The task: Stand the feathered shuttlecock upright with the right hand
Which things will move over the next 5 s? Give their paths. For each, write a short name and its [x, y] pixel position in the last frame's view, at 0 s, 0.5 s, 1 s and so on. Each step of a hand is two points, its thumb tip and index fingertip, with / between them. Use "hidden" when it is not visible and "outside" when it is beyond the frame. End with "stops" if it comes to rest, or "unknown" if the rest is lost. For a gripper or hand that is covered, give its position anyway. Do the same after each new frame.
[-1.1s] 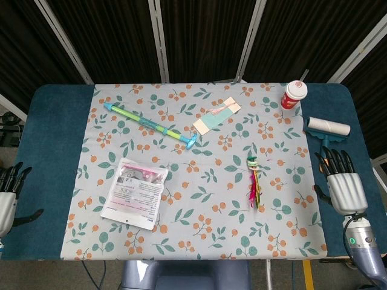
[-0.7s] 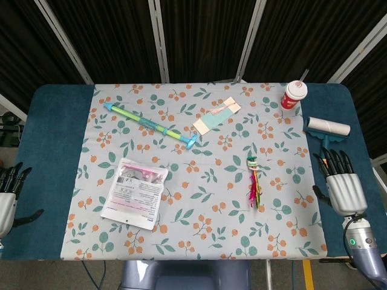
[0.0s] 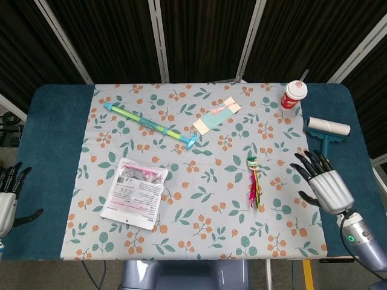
colorful feathered shuttlecock: [254, 182] [254, 182] [255, 182] [257, 182] [258, 182] [258, 182] [258, 182] [257, 181] [257, 178] [256, 174] [255, 171]
right robot hand: [299, 192]/[290, 164] [270, 203]/[256, 187] [256, 209]/[242, 196] [259, 207]/[245, 193] [258, 205]/[246, 194] [257, 203]/[248, 195] [256, 202]/[249, 195] [255, 201]/[248, 194] [253, 196]/[248, 189] [253, 187]/[249, 180] [256, 178]/[251, 170]

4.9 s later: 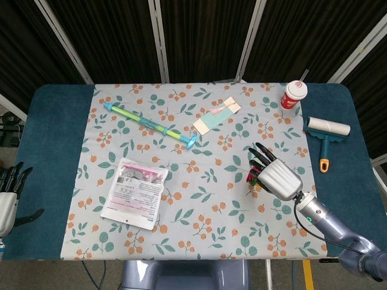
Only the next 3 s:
colorful feathered shuttlecock: [255, 172] [255, 171] [255, 170] [259, 167] [268, 164] [274, 166] [278, 166]
right robot hand: [256, 179]/[250, 172] [258, 171]/[252, 163] [259, 167]/[254, 158] [266, 161]/[261, 151] [276, 155]/[270, 144] [285, 155]/[275, 137] [302, 150]/[289, 123]

